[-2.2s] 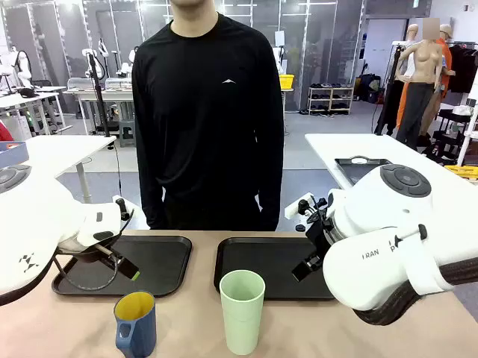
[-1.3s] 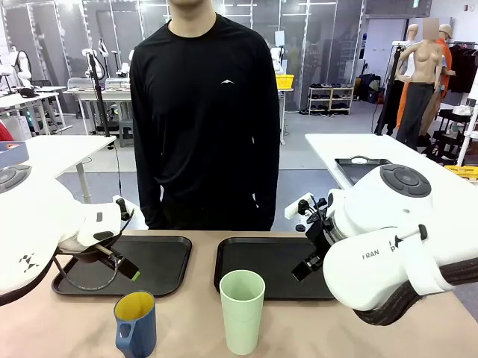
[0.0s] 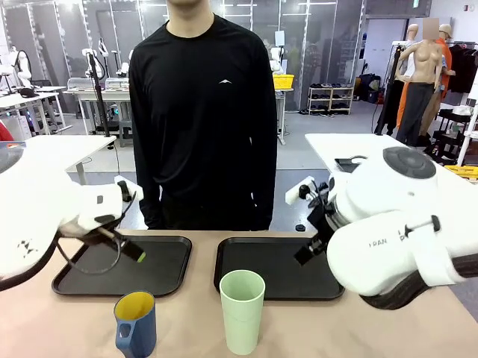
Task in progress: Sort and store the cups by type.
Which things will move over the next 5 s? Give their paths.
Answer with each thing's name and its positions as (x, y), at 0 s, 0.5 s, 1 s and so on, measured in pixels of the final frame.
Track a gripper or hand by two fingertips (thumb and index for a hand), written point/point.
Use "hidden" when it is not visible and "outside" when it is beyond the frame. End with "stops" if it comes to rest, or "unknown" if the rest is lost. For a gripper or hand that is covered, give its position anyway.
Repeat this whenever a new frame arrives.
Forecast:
hand on the right: outside outside outside outside outside outside outside outside (244, 80)/(256, 76) (214, 200)/(232, 227) (213, 202)/(232, 229)
robot's left gripper: (141, 253)/(117, 237) (148, 208)/(123, 191) (148, 212)/(124, 193) (126, 217)/(103, 201) (99, 245)/(75, 235) (92, 250)/(67, 243) stops
robot's right gripper: (325, 235)/(300, 255) (318, 175)/(290, 198) (315, 178)/(288, 203) (346, 189)/(319, 211) (378, 215)/(350, 232) (378, 226)/(351, 240) stops

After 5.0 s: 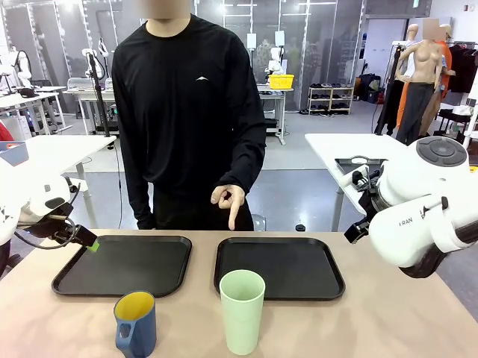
hand on the right: (213, 202)/(232, 229) (217, 207)/(234, 235) (223, 210)/(239, 239) (221, 208)/(236, 238) (219, 206)/(235, 236) stops
robot's right gripper: (380, 225)/(353, 239) (380, 225)/(353, 239) (379, 226)/(352, 240) (387, 243)/(364, 261) (395, 245)/(378, 268) (375, 249)/(365, 272) (376, 249)/(367, 273) (385, 271)/(384, 300) (394, 276)/(401, 308) (370, 298)/(385, 335) (360, 300)/(381, 339)

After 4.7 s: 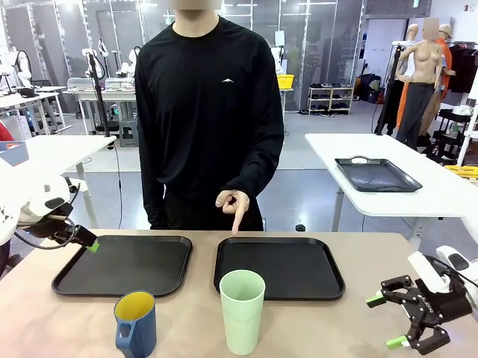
hand on the right: (218, 206)/(235, 234) (217, 205)/(232, 234) (214, 206)/(231, 234) (214, 206)/(230, 234) (212, 206)/(229, 234) (211, 206)/(227, 235) (210, 207)/(225, 235) (210, 207)/(225, 236) (211, 207)/(226, 237) (211, 207)/(227, 237) (211, 207)/(223, 233)
robot's right gripper: (368, 306)/(386, 345) (356, 298)/(377, 337) (346, 293)/(365, 330) (347, 293)/(366, 330) (313, 292)/(330, 327) (282, 293)/(296, 327) (257, 293)/(266, 326) (242, 296)/(250, 329) (233, 298)/(242, 332) (226, 301)/(235, 335) (223, 306)/(229, 332)

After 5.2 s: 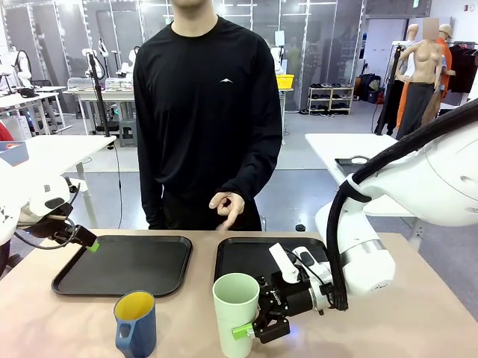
light green cup: (235, 315) (236, 307) (238, 303) (238, 304) (238, 304) (238, 304) (238, 304) (240, 300) (246, 287) (261, 247) (270, 228)
hand on the right: (211, 207)/(221, 230) (258, 225)/(264, 227) (254, 230)/(262, 233) (253, 230)/(261, 234) (252, 230)/(261, 234) (251, 122)/(258, 121) (241, 141)/(254, 155) (234, 200)/(252, 227) (232, 198)/(250, 224) (235, 200)/(251, 228) (240, 202)/(253, 230)
robot's right gripper: (222, 309)/(227, 329) (223, 296)/(231, 327) (224, 291)/(232, 324) (224, 292)/(232, 325) (224, 292)/(232, 325) (224, 292)/(232, 326) (223, 292)/(232, 326) (223, 292)/(232, 326) (233, 277)/(241, 308) (252, 235)/(256, 258) (261, 219)/(264, 237)

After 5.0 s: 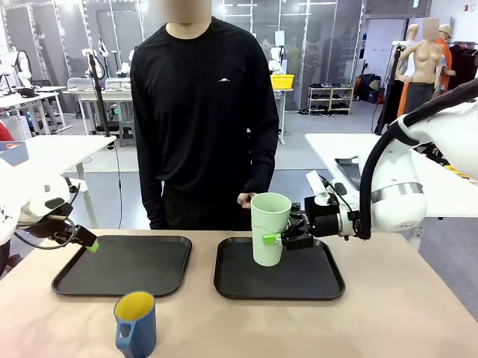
light green cup: (270, 228) (272, 230) (271, 247) (271, 248) (271, 249) (273, 248) (279, 248) stops
hand on the right: (240, 202)/(253, 230) (239, 204)/(252, 231) (239, 204)/(252, 231) (240, 204)/(252, 232) (240, 205)/(251, 230) (245, 210)/(249, 223) (258, 229)/(265, 234) stops
robot's right gripper: (261, 219)/(264, 237) (265, 222)/(266, 239) (265, 237)/(265, 254) (265, 240)/(264, 257) (268, 243)/(266, 261) (275, 242)/(274, 260) (290, 244)/(288, 261) (302, 246)/(300, 262) (313, 243)/(311, 259) stops

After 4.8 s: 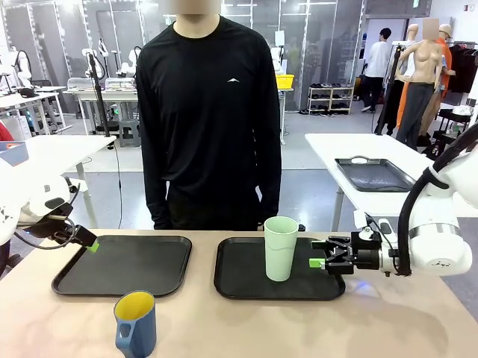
hand on the left: outside (158, 200)/(151, 206) (155, 34)/(146, 42) (167, 220)/(147, 251) (161, 222)/(145, 254) (162, 224)/(144, 256) stops
hand on the right: (259, 230)/(266, 235) (259, 230)/(266, 235) (259, 229)/(266, 233) (256, 222)/(262, 225) (255, 215)/(260, 218) (258, 222)/(263, 225) (260, 227)/(266, 231) (262, 230)/(268, 234) outside outside outside
robot's left gripper: (94, 249)/(68, 243) (94, 249)/(68, 243) (94, 249)/(68, 243) (94, 249)/(68, 243) (94, 249)/(68, 243) (94, 249)/(68, 243) (86, 250)/(60, 244) (44, 272)/(24, 257) (26, 284)/(17, 261) (28, 283)/(19, 260) (24, 291)/(18, 268)
robot's right gripper: (313, 245)/(311, 261) (315, 246)/(312, 262) (371, 242)/(363, 266) (381, 256)/(378, 286) stops

